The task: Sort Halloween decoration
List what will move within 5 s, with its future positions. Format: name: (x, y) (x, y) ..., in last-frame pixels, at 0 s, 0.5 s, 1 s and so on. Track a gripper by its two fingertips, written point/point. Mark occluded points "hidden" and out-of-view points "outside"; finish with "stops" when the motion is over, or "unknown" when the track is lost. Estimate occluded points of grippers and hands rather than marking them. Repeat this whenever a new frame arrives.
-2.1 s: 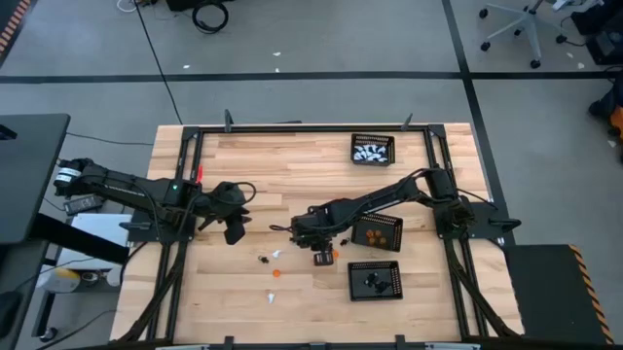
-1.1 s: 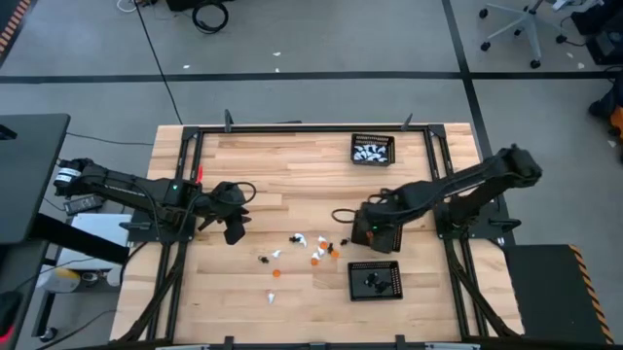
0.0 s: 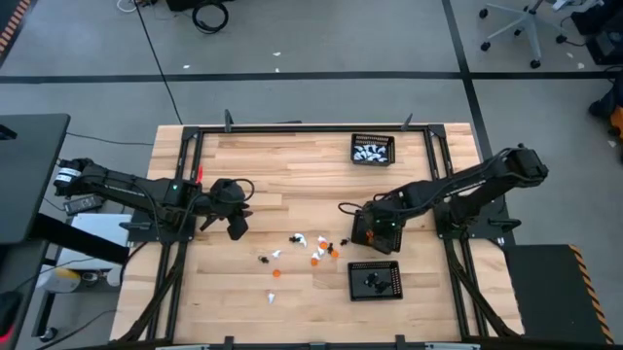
small black witch hat: (344, 242) hidden hidden hidden hidden hidden hidden hidden hidden hidden (369, 291)
robot's right gripper: (377, 241)/(380, 232) (341, 238)/(343, 228) (339, 249)/(337, 239) (343, 250)/(340, 240) (343, 246)/(340, 239) (340, 242)/(339, 241) (335, 236)/(335, 236) (336, 252)/(335, 252) (362, 288)/(362, 288) (369, 288)/(369, 286) (355, 276)/(354, 274)

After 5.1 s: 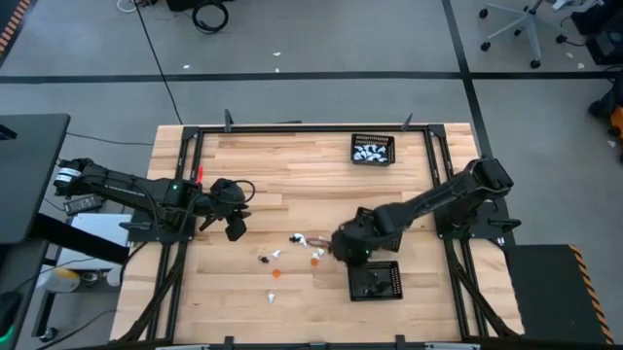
robot's left gripper: (248, 208)/(251, 214) (249, 208)/(252, 214) (249, 207)/(252, 214) (245, 208)/(247, 214) (242, 209)/(244, 216) (242, 209)/(245, 216) (241, 210)/(244, 216) (241, 210)/(244, 216) (242, 209)/(244, 216) (251, 209)/(253, 215) (263, 206)/(266, 212)
robot's right gripper: (348, 269)/(347, 265) (332, 251)/(331, 239) (328, 260)/(328, 247) (333, 258)/(334, 245) (333, 261)/(334, 248) (332, 263)/(333, 251) (334, 258)/(335, 251) (332, 252)/(332, 246) (341, 237)/(340, 230) (368, 230)/(369, 223) (377, 234)/(379, 225)

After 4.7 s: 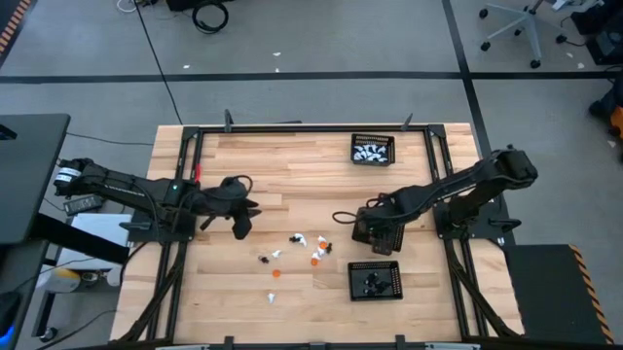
robot's right gripper: (374, 234)/(375, 227) (375, 237)/(376, 228) (334, 240)/(335, 230) (309, 264)/(306, 249) (315, 271)/(310, 258) (317, 269)/(312, 258) (315, 269)/(311, 261) (315, 264)/(312, 259) (317, 254)/(315, 249) (335, 233)/(334, 229) (374, 233)/(372, 229)

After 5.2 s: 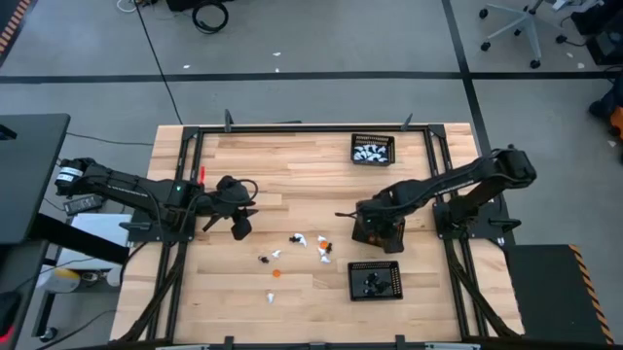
small orange pumpkin: (323, 245) (323, 245) (323, 245) hidden hidden hidden hidden (346, 208) (346, 208) (346, 208) hidden
robot's right gripper: (380, 237)/(379, 232) (383, 240)/(382, 232) (353, 232)/(354, 223) (319, 244)/(319, 234) (319, 243)/(319, 231) (317, 240)/(317, 231) (317, 238)/(317, 232) (317, 235)/(316, 231) (320, 230)/(319, 226) (321, 236)/(319, 225) (319, 241)/(319, 228)

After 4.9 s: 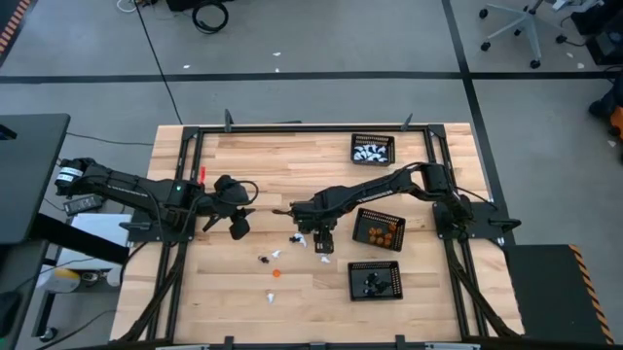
robot's right gripper: (319, 240)/(319, 227) (320, 240)/(321, 233) (321, 235)/(320, 231) (322, 231)/(322, 227) (325, 220)/(325, 216) (344, 176)/(344, 173) (366, 145)/(367, 142) (372, 147)/(373, 143) (370, 147)/(373, 142) (341, 168)/(345, 162) (339, 199)/(345, 190)

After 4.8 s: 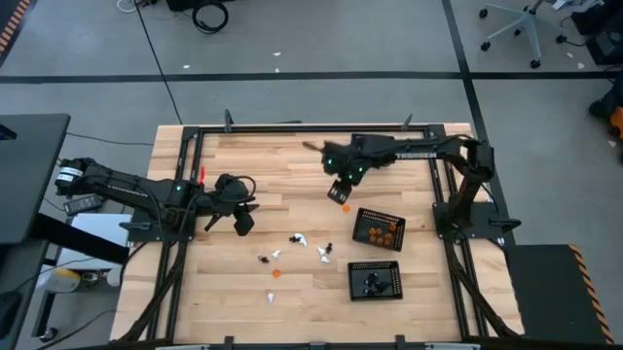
robot's right gripper: (338, 190)/(343, 182) (341, 206)/(348, 195) (344, 215)/(350, 204) (346, 220)/(350, 211) (343, 218)/(348, 210) (343, 219)/(348, 212) (344, 220)/(347, 212) (344, 219)/(345, 211) stops

